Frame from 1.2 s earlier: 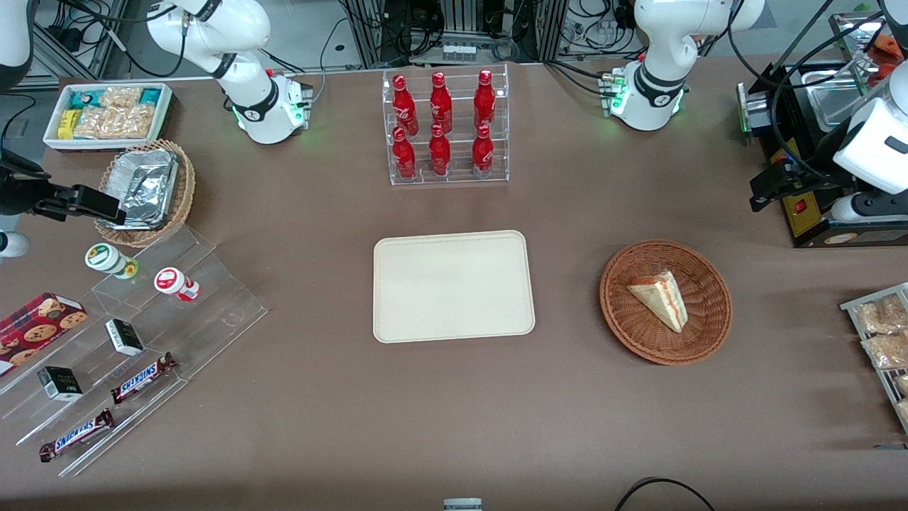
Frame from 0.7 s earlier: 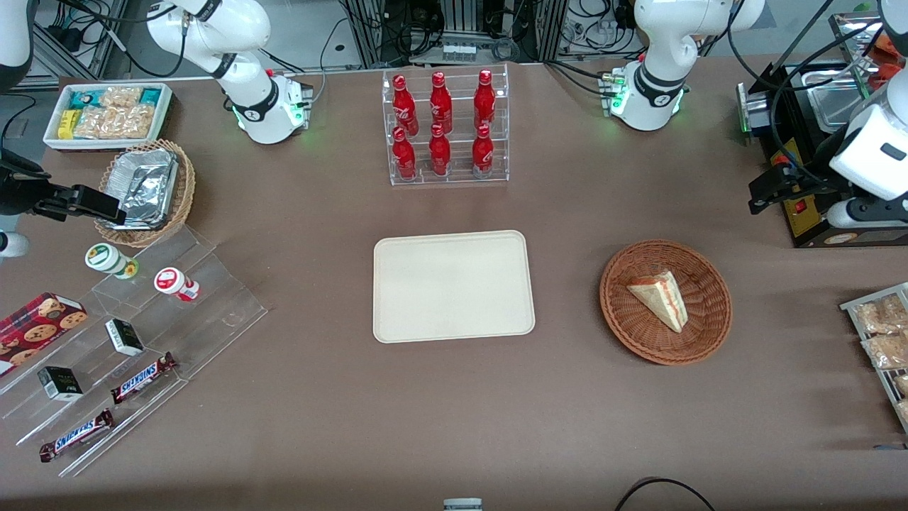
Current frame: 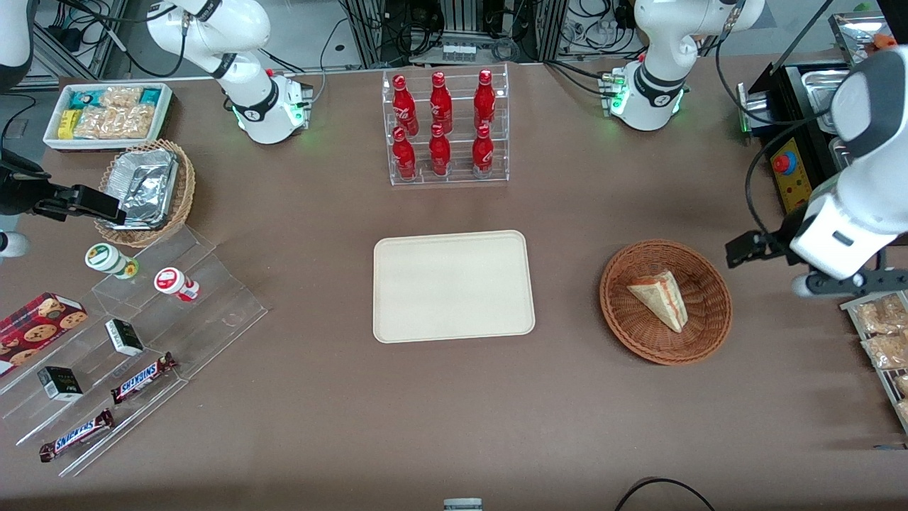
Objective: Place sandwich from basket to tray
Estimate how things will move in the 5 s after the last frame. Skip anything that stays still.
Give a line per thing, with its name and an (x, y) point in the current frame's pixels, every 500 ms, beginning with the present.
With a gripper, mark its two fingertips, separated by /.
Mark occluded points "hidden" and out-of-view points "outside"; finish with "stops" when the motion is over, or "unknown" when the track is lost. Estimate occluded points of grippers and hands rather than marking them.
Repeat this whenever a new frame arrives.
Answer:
triangular sandwich: (660, 299) (660, 299) (660, 299) (660, 299) (660, 299) (660, 299) (660, 299) (668, 301) (606, 301) (528, 291) (476, 283)
gripper: (731, 264)/(785, 260) (704, 297)/(746, 280) (675, 302)/(706, 279) (662, 296)/(692, 274) (648, 301)/(677, 279) (646, 300)/(674, 279) (653, 294)/(663, 287) (670, 288)/(676, 285) (605, 282)/(612, 280) (517, 266)/(524, 266) (467, 262)/(473, 263)

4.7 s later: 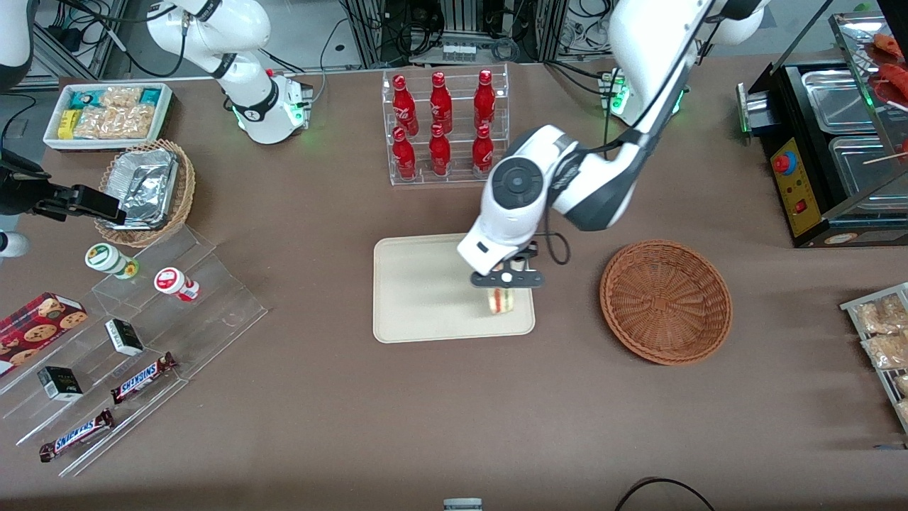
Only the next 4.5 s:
triangular sandwich: (501, 287) (463, 281) (456, 281) stops
gripper: (496, 263)/(503, 263) (460, 261)/(467, 261) (454, 262)/(460, 262) (451, 266)/(457, 267) (436, 268)/(468, 270) (451, 271)/(494, 271) (524, 256)/(575, 251) (630, 245)/(685, 242) (700, 216)/(757, 218) (743, 214)/(802, 213)

